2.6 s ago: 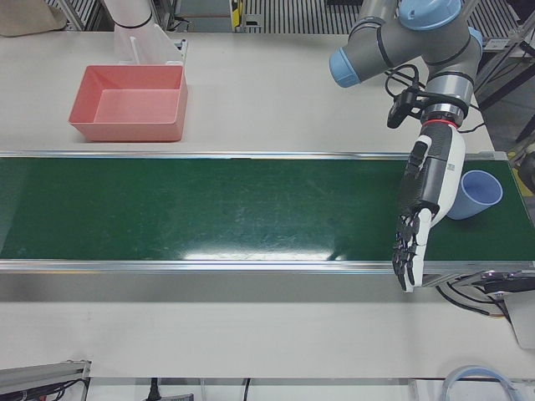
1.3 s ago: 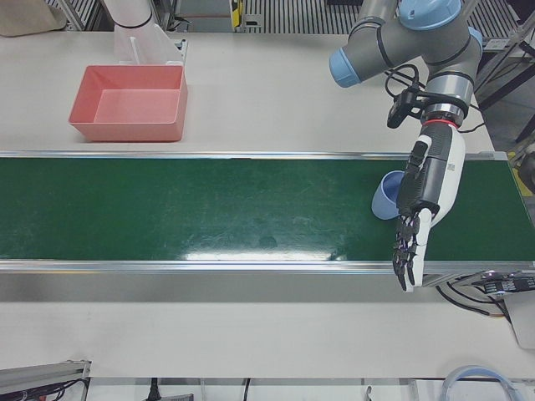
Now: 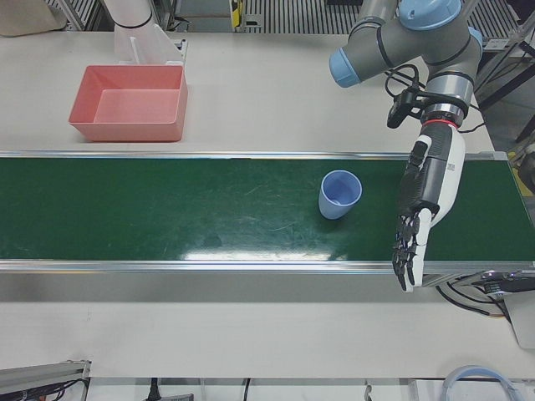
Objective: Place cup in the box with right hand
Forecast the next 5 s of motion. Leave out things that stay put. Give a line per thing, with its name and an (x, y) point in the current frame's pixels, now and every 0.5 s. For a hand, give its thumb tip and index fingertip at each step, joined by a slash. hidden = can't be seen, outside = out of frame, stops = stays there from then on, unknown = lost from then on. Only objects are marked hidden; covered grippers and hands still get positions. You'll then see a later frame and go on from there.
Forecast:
blue plastic cup: (339, 194) (303, 193) (266, 193) (234, 193) (204, 193) (175, 193) (150, 192) (129, 192) (104, 192) (68, 192) (38, 193)

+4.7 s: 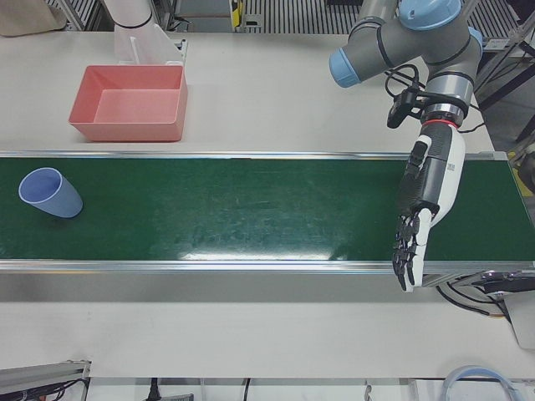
blue plastic cup: (50, 192) (26, 193) (5, 195) (1, 200) hidden hidden hidden hidden hidden hidden hidden

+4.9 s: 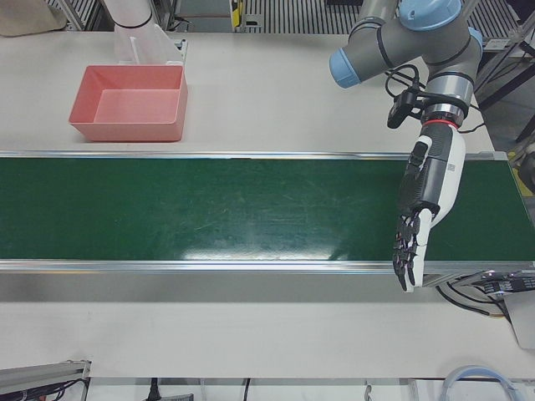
blue plastic cup: hidden hidden hidden hidden hidden (77, 56) (87, 57) (97, 59) (121, 72) (154, 93) (154, 93)
left robot hand: outside outside outside outside outside (65, 45)/(100, 53) (69, 33)/(107, 55) (72, 21)/(114, 56) (62, 24)/(93, 55) (44, 34)/(57, 53) outside

